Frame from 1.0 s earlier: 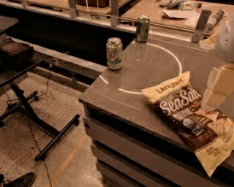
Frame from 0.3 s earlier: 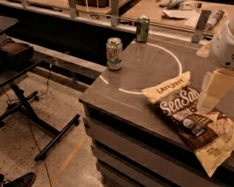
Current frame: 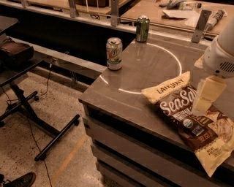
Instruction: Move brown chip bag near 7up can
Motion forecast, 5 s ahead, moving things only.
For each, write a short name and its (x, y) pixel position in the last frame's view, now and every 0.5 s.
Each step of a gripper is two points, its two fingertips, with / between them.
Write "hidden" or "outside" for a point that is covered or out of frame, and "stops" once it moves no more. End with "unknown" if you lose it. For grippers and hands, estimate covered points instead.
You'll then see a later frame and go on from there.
brown chip bag: (196, 120) (196, 120) (196, 120) (196, 120) (196, 120) (197, 121) (199, 113) (203, 101) (205, 89) (195, 78) (185, 72)
robot gripper: (196, 114)/(196, 65) (195, 118)/(198, 76) (195, 122)/(201, 83) (196, 125)/(202, 90) (194, 126)/(201, 96) (193, 125)/(199, 106) (195, 117)/(199, 106) (199, 104)/(201, 96) (202, 90)/(204, 83) (193, 79)/(195, 72) (184, 73)/(186, 67)

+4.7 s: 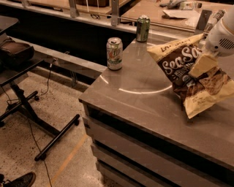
brown chip bag: (191, 74) (183, 70) (176, 67) (171, 66) (165, 66) (159, 66) (156, 66) (154, 67) stops
robot gripper: (190, 76)/(192, 69) (181, 71)/(183, 65) (174, 68)/(176, 62) (168, 65)/(170, 60) (162, 66)/(164, 60) (156, 66)/(158, 60) (152, 66)/(154, 60) (149, 66)/(151, 60) (148, 67)/(151, 60) (145, 70)/(153, 49) (145, 68)/(154, 43)

